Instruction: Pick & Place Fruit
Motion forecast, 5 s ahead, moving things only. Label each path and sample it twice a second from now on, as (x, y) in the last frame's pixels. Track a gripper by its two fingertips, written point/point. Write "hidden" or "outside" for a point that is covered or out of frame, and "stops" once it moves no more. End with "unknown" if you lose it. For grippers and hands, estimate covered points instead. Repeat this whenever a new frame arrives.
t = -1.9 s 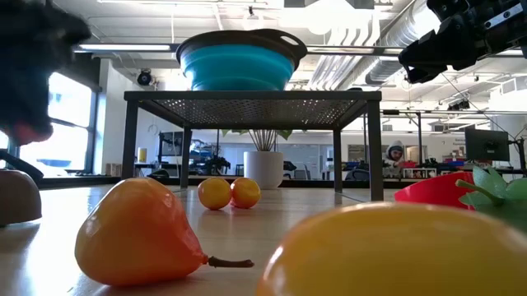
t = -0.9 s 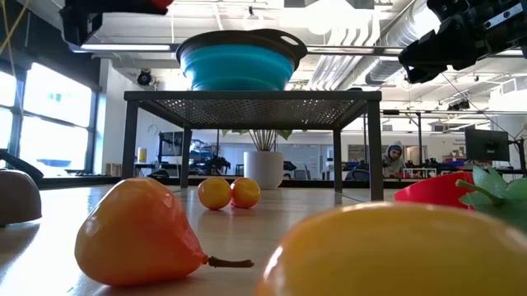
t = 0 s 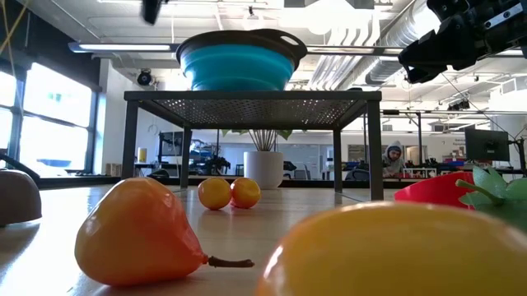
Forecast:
robot's left gripper: outside (225, 12)/(232, 1) (226, 40)/(234, 32) (241, 66)/(250, 59) (241, 77)/(250, 71) (241, 77)/(253, 69) (242, 53)/(256, 42) (249, 31)/(255, 25) (252, 29)/(253, 27) (248, 30)/(249, 29) (234, 17)/(235, 16)
robot's right gripper: (399, 58)/(399, 58) (399, 58)/(399, 58) (399, 58)/(399, 58) (399, 59)/(399, 59) (400, 61)/(400, 61) (400, 61)/(400, 61) (400, 61)/(400, 61) (400, 61)/(400, 61) (399, 63)/(399, 63) (391, 69)/(391, 69) (390, 68)/(390, 68)

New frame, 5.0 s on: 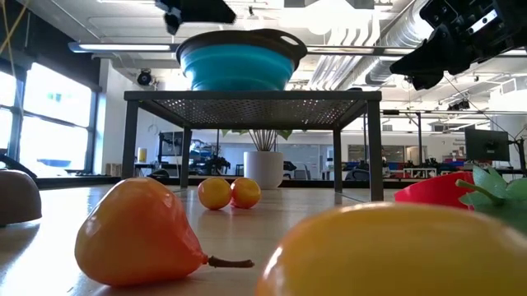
robot's left gripper: (234, 17)/(235, 16) outside (154, 10)/(152, 9) (132, 12)/(130, 11) (127, 26)/(125, 24) (126, 34)/(124, 33) (124, 43)/(122, 41) (122, 47)/(121, 46) (122, 50)/(120, 49) (120, 55)/(119, 54) (120, 55)/(119, 54)
robot's right gripper: (390, 68)/(390, 68) (389, 64)/(389, 64) (387, 57)/(387, 57) (378, 43)/(378, 43) (377, 24)/(377, 24) (398, 36)/(398, 36) outside outside outside outside outside

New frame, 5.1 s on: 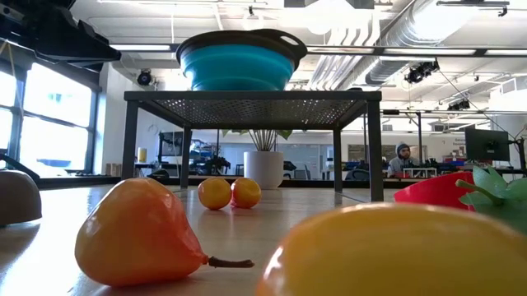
robot's right gripper: outside outside outside outside outside outside outside outside outside (498, 136)/(499, 136) (512, 133)/(512, 132)

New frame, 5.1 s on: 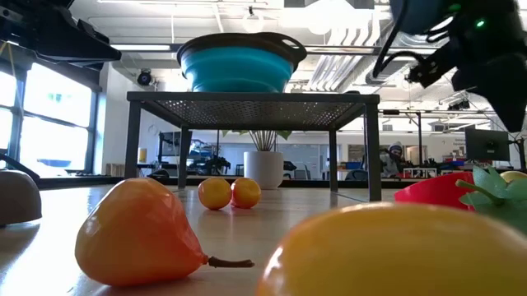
yellow lemon: (512, 184) (506, 184) (501, 184) (503, 184) (506, 184) (506, 184) (506, 184) (506, 184) (510, 184) hidden hidden
robot's left gripper: (121, 55)/(119, 54) (121, 55)/(119, 54) (121, 55)/(119, 54) (121, 55)/(119, 54) (120, 56)/(118, 55) (117, 65)/(115, 65) (115, 70)/(113, 70) stops
robot's right gripper: (518, 133)/(518, 133) outside (525, 128)/(525, 128) (486, 122)/(486, 122) (468, 120)/(468, 120) (444, 119)/(444, 119) (454, 131)/(454, 131) (468, 159)/(468, 159) (494, 173)/(495, 172) (511, 178)/(511, 178) outside

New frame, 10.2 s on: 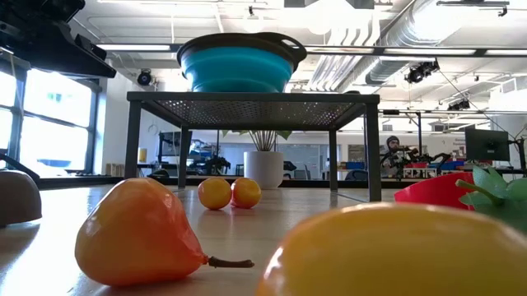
robot's right gripper: outside outside outside outside outside outside outside outside (524, 113)/outside (364, 37)/(389, 67) outside

